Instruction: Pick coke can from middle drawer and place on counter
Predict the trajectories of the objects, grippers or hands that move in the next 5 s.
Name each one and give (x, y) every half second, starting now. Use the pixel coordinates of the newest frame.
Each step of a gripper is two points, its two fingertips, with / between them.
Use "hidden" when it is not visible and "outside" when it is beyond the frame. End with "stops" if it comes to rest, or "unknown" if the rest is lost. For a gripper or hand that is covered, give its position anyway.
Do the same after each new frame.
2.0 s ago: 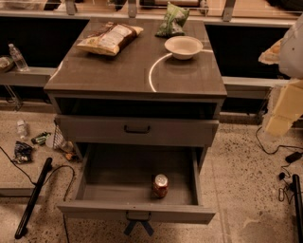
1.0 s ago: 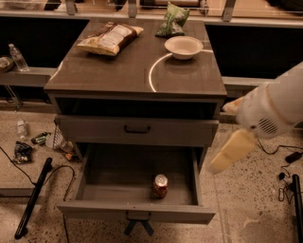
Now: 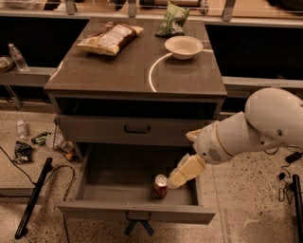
red coke can: (160, 186) (160, 186) (160, 186) (160, 186) (160, 186) (160, 186) (160, 186) (160, 185) (160, 183) (171, 176) (184, 164)
robot gripper with yellow fingers: (169, 186)/(187, 135) (174, 186)/(195, 141) (179, 186)/(201, 145) (175, 188)/(197, 149) (164, 194)/(186, 159) (158, 195)/(180, 161) (153, 196)/(175, 163) (151, 195)/(169, 169) (152, 190)/(166, 173) (162, 183)/(176, 167) (175, 172)/(190, 155)

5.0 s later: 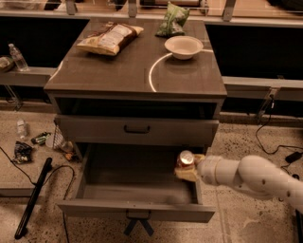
red coke can: (184, 164) (188, 152) (187, 156) (192, 143) (199, 119) (190, 88) (176, 65) (153, 63) (130, 65) (134, 64) (140, 58)
robot gripper with yellow fingers: (175, 172)/(190, 155) (178, 161)/(194, 142) (177, 165)/(193, 145) (182, 154)/(199, 130) (188, 132)/(206, 102) (180, 103)/(196, 70) (169, 79)/(178, 47) (147, 74)/(156, 48) (124, 75)/(133, 52) (126, 71)/(135, 46) (127, 56)/(136, 28)

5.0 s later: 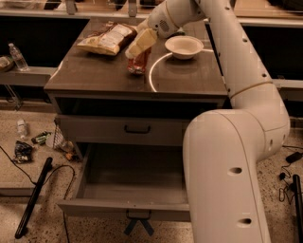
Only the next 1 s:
red coke can: (140, 58) (159, 66) (169, 71)
robot gripper with yellow fingers: (127, 56)/(136, 28) (140, 54)/(155, 17) (164, 53)/(182, 12)

